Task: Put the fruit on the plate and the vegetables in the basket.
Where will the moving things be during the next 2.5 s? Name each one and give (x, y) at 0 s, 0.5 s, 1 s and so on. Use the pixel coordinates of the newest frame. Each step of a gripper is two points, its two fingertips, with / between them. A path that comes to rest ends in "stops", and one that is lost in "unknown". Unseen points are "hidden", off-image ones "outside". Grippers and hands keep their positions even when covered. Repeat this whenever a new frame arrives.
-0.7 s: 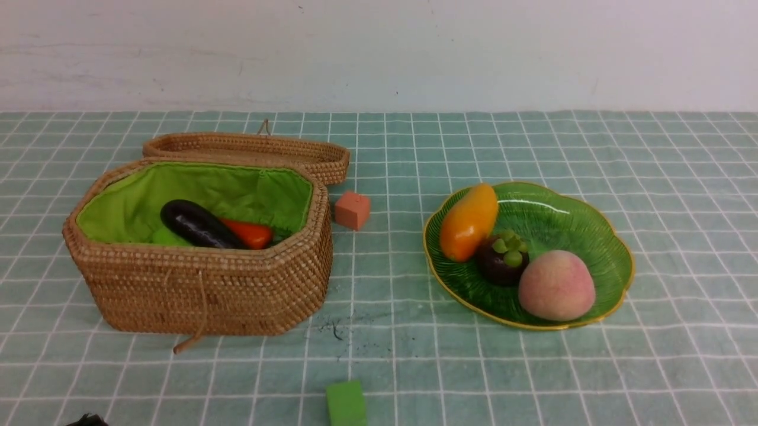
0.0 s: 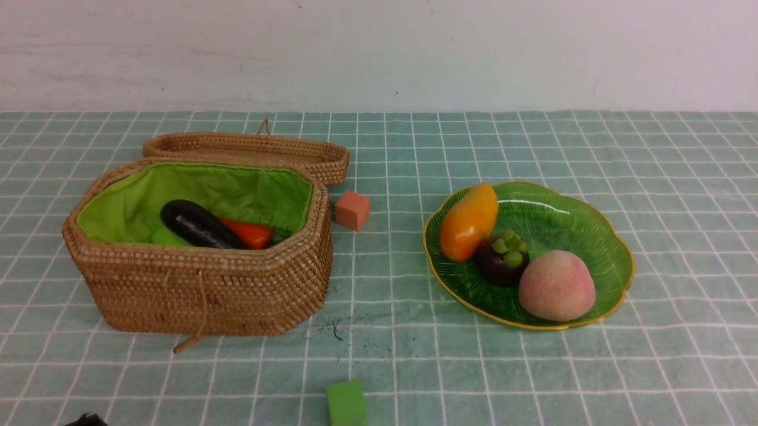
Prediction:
robot's left gripper: outside (100, 420)/(103, 424) outside outside stops

